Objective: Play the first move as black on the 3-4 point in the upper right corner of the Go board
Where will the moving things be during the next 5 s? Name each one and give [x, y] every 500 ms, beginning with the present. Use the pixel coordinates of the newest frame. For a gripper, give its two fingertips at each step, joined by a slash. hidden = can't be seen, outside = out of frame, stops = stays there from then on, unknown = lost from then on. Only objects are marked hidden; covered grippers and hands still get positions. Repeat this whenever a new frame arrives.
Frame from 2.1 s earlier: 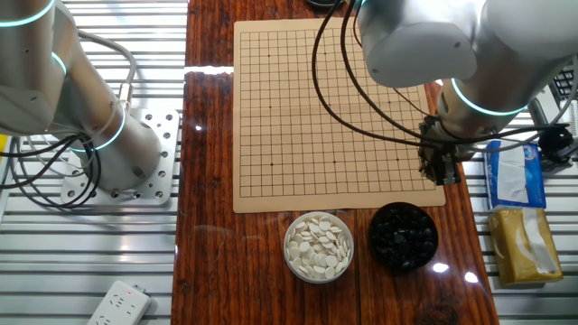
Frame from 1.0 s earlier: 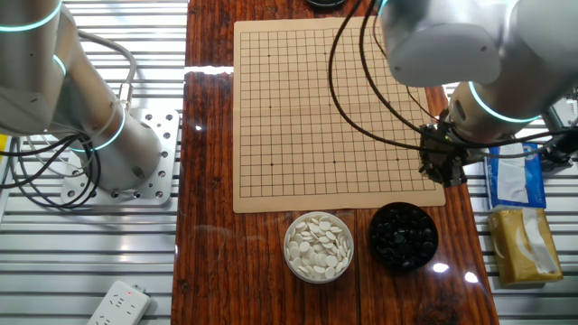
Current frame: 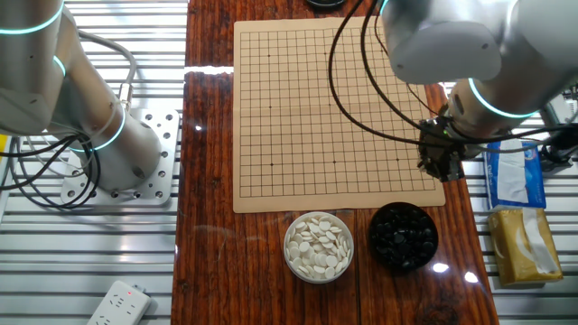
black Go stone: [422, 167] [418, 166] [414, 165] [415, 165] [416, 165] [416, 166] [416, 166] [416, 165] [414, 162] [412, 159] [411, 158]
gripper: [423, 167]/[424, 169] [419, 166]/[419, 168] [415, 167]/[416, 168] [416, 167]/[417, 168] [416, 167]/[417, 169] [417, 168]/[417, 170] [418, 167]/[419, 169] [418, 167]/[419, 169] [417, 165]/[417, 166] [415, 160]/[415, 162] [413, 158]/[413, 159]

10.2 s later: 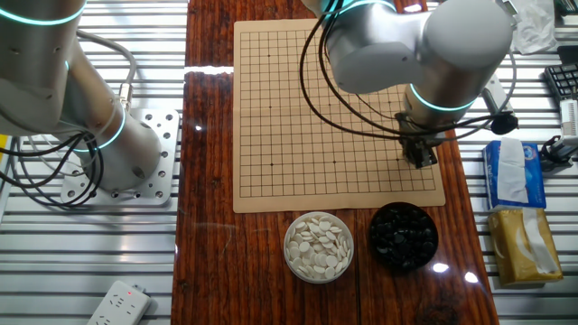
gripper: [408, 156]/[409, 157] [409, 155]/[409, 156] [408, 155]/[409, 157] [408, 153]/[410, 158] [407, 153]/[411, 161] [407, 153]/[411, 161] [408, 154]/[412, 162] [408, 157]/[412, 165] stops

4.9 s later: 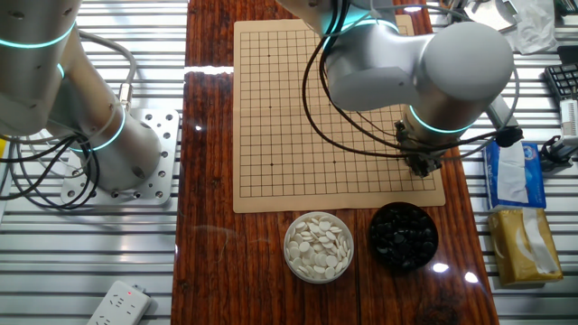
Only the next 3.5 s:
gripper: [406, 154]/[414, 168] [407, 152]/[415, 168] [413, 150]/[420, 163] [421, 152]/[421, 153] [423, 148]/[423, 148] [424, 145]/[424, 145] [426, 136]/[426, 136] [426, 130]/[426, 130]

